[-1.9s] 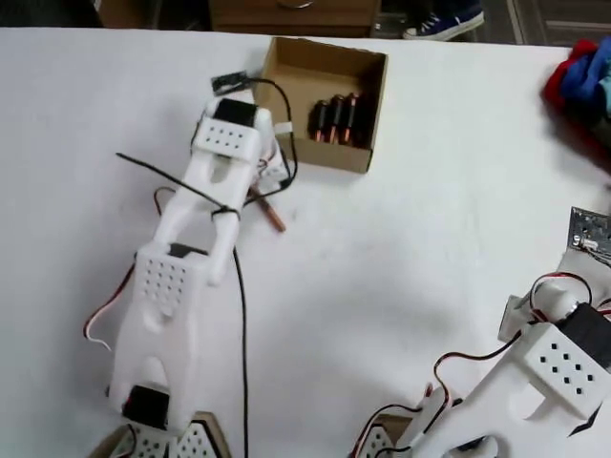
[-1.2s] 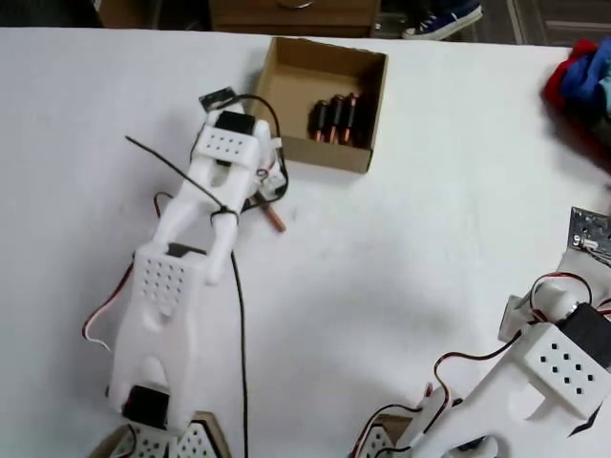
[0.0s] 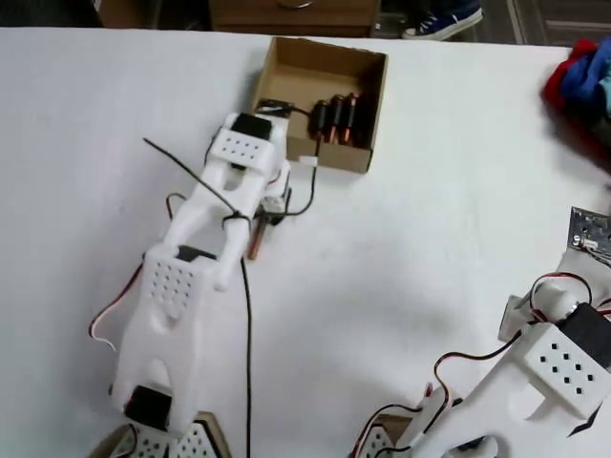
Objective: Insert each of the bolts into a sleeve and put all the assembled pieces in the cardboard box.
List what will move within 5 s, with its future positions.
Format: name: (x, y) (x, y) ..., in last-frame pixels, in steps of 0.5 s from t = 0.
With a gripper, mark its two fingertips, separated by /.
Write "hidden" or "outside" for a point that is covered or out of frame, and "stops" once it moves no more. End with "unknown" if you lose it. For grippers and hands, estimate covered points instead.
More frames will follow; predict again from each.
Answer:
copper bolt: (260, 232) (270, 241) (294, 194) (304, 171) (314, 149) (337, 158) (344, 183) (348, 203) (365, 207) (371, 154) (338, 66)
black sleeve: hidden hidden hidden hidden (347, 213) (348, 214) (349, 215) (349, 215) (365, 211) (371, 156) (338, 66)
left gripper: (253, 219)/(276, 222) (266, 226)/(284, 230) (294, 173)/(311, 178) (297, 152)/(316, 157) (300, 131)/(321, 136) (322, 139)/(345, 145) (332, 167)/(355, 172) (338, 196)/(361, 201) (286, 167)/(305, 168) (224, 156)/(241, 154) (177, 177)/(196, 173)
right gripper: (526, 317)/(543, 323) (526, 317)/(543, 323) (506, 309)/(524, 314) (435, 267)/(454, 267) (364, 226)/(384, 221) (335, 210)/(357, 203) (336, 210)/(359, 203) (337, 210)/(360, 204) (353, 206)/(376, 201) (359, 151)/(382, 148) (327, 62)/(348, 58)

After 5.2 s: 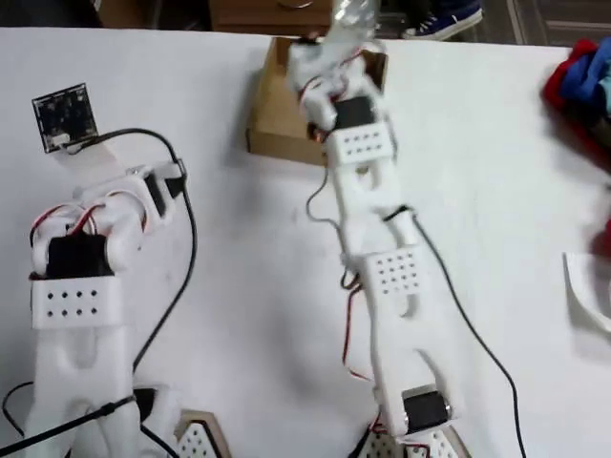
copper bolt: (313, 55) (309, 88) (297, 106) (282, 119) (276, 125) stops
black sleeve: (313, 55) (309, 88) (297, 106) (282, 119) (276, 125) stops
left gripper: (163, 176)/(182, 171) (163, 176)/(182, 171) (164, 176)/(183, 171) (164, 176)/(183, 172) (172, 215)/(191, 211) (185, 280)/(203, 276) (190, 305)/(208, 302) (194, 320)/(211, 317) stops
right gripper: (302, 50)/(323, 47) (299, 86)/(319, 81) (322, 89)/(342, 85) (352, 84)/(373, 82) (387, 121)/(409, 119) (427, 186)/(450, 183) (422, 279)/(444, 278) (410, 315)/(429, 314) (406, 326)/(425, 325) stops

